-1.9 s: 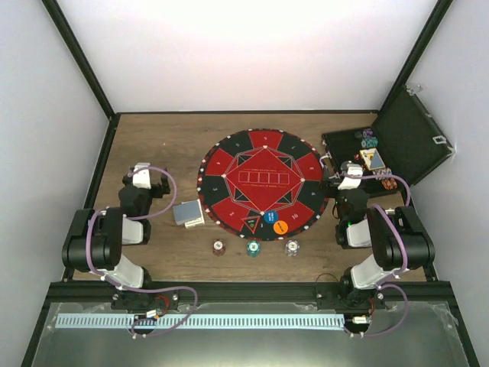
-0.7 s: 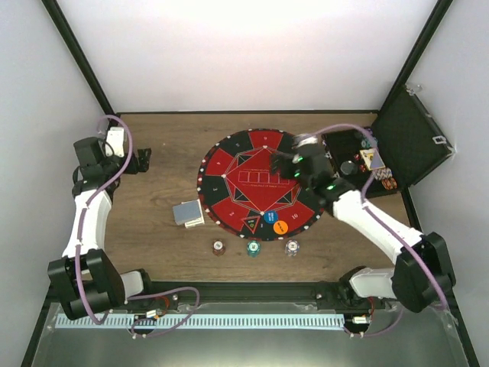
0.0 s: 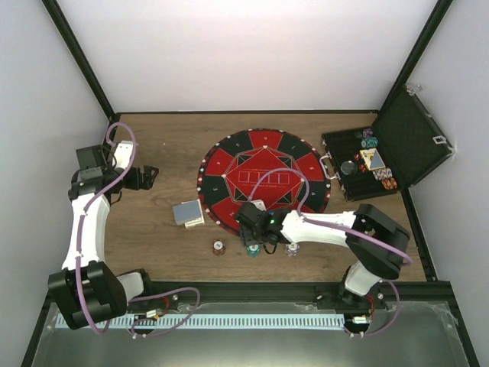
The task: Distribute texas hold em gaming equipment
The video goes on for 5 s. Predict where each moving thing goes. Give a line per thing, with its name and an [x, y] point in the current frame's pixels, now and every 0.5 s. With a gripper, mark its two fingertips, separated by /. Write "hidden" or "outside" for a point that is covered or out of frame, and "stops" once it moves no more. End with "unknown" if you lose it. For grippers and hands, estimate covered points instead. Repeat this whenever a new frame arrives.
blue small blind button: [270, 216] hidden [270, 216] [270, 216] [270, 216] hidden hidden hidden hidden [267, 207] hidden
robot's right gripper: [243, 235]/[261, 231] [245, 229]/[258, 227] [237, 218]/[245, 216] [212, 191]/[219, 188] [236, 204]/[253, 198] [261, 220]/[280, 214] [261, 219]/[275, 215] [264, 220]/[276, 217] [260, 205]/[268, 202] [258, 186]/[275, 182] [259, 214]/[279, 208]

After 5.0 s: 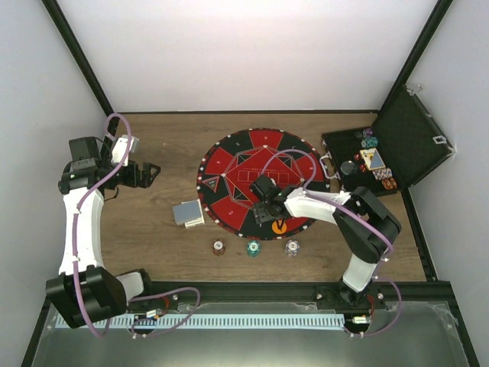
robot's right gripper: [259, 214]/[278, 208] [261, 209]/[270, 207] [260, 184]/[269, 182] [252, 151]/[260, 150] [256, 168]/[272, 164] [260, 214]/[270, 211] [268, 222]/[281, 219] [270, 219]/[288, 215] [208, 237]/[232, 223] [208, 247]/[226, 234] [210, 247]/[224, 237]

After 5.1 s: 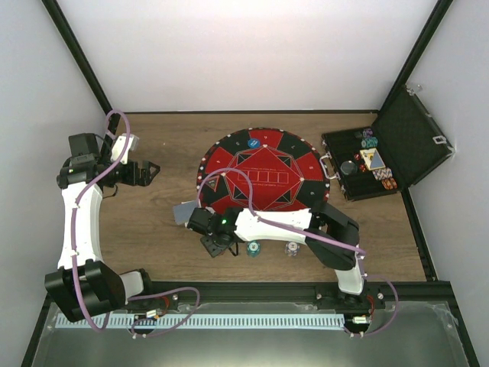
robot's right gripper: [211, 247]/[224, 238] [212, 247]/[222, 240] [211, 241]/[221, 234] [218, 195]/[228, 190] [215, 193]/[225, 188] [212, 191]/[222, 186] [210, 192]/[228, 182] [203, 242]/[223, 226] [209, 250]/[227, 236] [212, 250]/[226, 241] [213, 250]/[224, 242]

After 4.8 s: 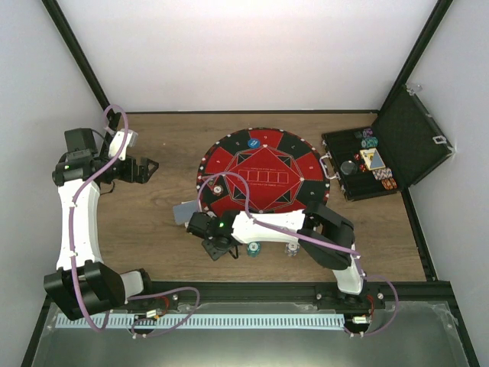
robot's right gripper: [213, 251]/[225, 241] [212, 250]/[224, 241] [212, 249]/[223, 241] [212, 250]/[223, 241] [213, 249]/[222, 242] [216, 243]/[226, 236] [243, 168]/[254, 166] [256, 152]/[267, 150] [253, 151]/[270, 149] [235, 169]/[258, 162] [206, 245]/[230, 229]

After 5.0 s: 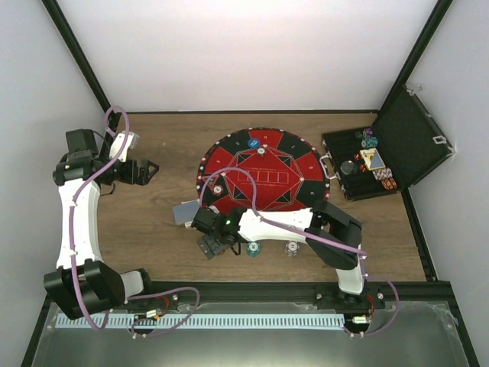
robot's right gripper: [206, 248]/[230, 232] [211, 253]/[228, 241] [212, 253]/[224, 244] [212, 253]/[225, 244] [213, 252]/[223, 245] [216, 243]/[226, 236] [263, 219]/[275, 215] [264, 223]/[275, 220] [263, 227]/[278, 222] [249, 226]/[270, 217] [242, 249]/[262, 238]

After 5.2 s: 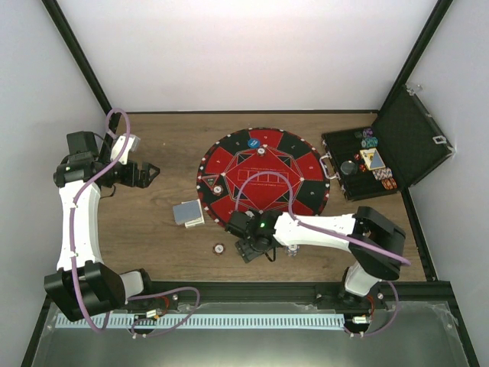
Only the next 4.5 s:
robot's right gripper: [245, 252]/[263, 242] [245, 252]/[260, 243] [248, 250]/[258, 244] [248, 250]/[258, 244] [243, 245]/[254, 238] [228, 200]/[238, 195] [224, 176]/[234, 172] [223, 178]/[233, 175] [220, 176]/[237, 170] [230, 199]/[252, 189]

